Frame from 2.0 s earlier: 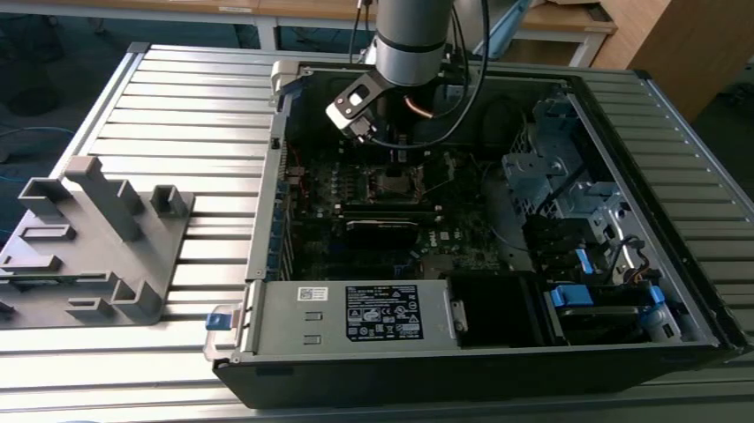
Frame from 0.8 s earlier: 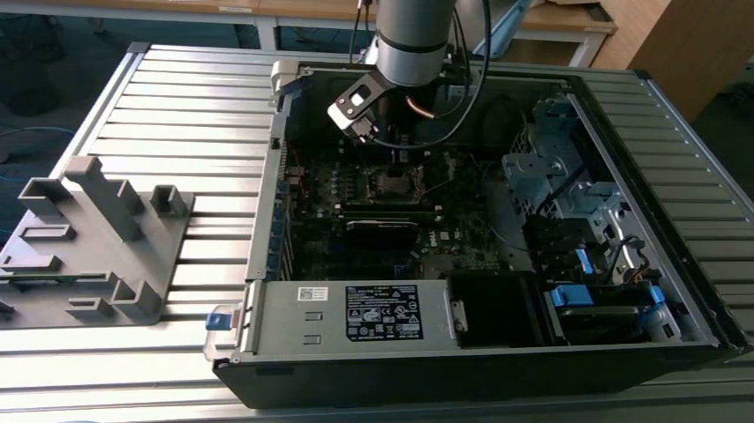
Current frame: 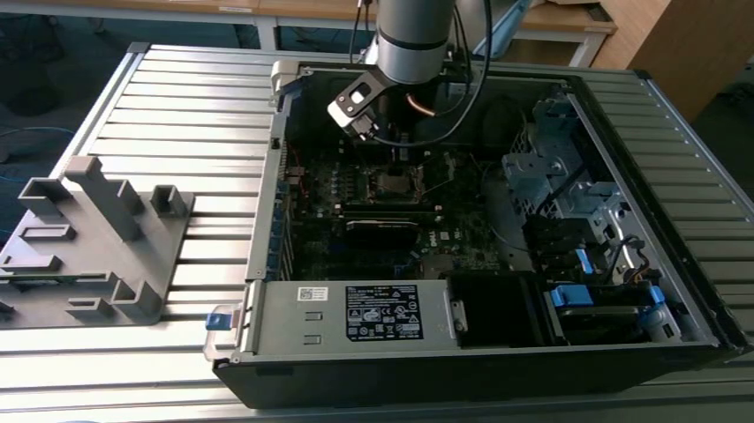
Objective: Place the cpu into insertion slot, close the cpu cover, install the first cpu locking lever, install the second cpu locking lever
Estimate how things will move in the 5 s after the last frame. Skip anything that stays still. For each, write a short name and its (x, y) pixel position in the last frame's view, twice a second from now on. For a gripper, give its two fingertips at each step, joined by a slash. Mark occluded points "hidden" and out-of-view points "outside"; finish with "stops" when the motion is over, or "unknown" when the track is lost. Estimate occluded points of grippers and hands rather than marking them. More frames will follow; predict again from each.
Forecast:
gripper: (398, 176)/(398, 175) (399, 174)/(399, 174) (399, 171)/(399, 171) (400, 167)/(400, 166) (400, 162)/(400, 162) (401, 157)/(401, 157) stops

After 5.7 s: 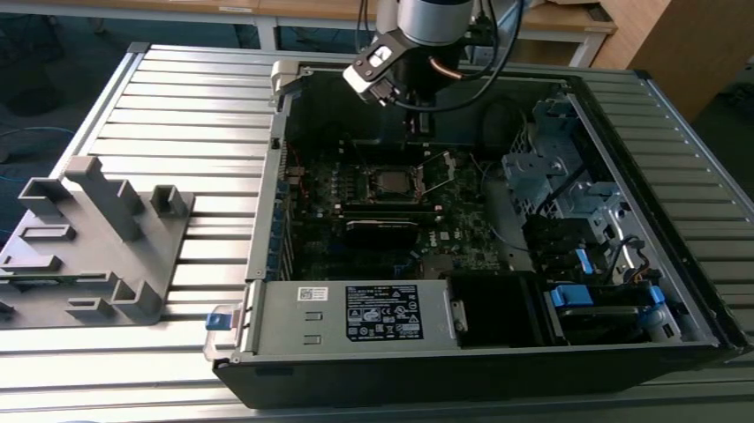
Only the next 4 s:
gripper: (413, 155)/(413, 154) (419, 154)/(419, 154) (425, 154)/(425, 154) (432, 154)/(432, 154) (440, 154)/(440, 154) (446, 154)/(446, 154) (453, 154)/(453, 153) (459, 154)/(459, 153) (465, 153)/(464, 153)

